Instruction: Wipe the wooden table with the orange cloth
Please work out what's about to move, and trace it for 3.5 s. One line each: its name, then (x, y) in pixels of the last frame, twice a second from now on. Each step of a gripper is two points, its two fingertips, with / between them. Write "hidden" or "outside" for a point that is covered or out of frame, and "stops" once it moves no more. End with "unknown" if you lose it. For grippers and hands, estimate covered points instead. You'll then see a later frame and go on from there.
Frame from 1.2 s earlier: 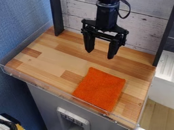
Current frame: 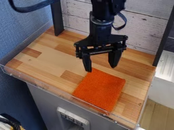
orange cloth: (99, 89) (99, 89) (99, 89) (99, 89) (100, 89) (101, 87) (108, 79) (114, 72)
black robot gripper: (89, 72)/(113, 68) (92, 79)/(110, 76) (95, 86)/(107, 84) (98, 94)/(103, 92) (103, 95)/(106, 94) (107, 93)/(111, 92) (112, 85)/(116, 85) (116, 77)/(120, 78)

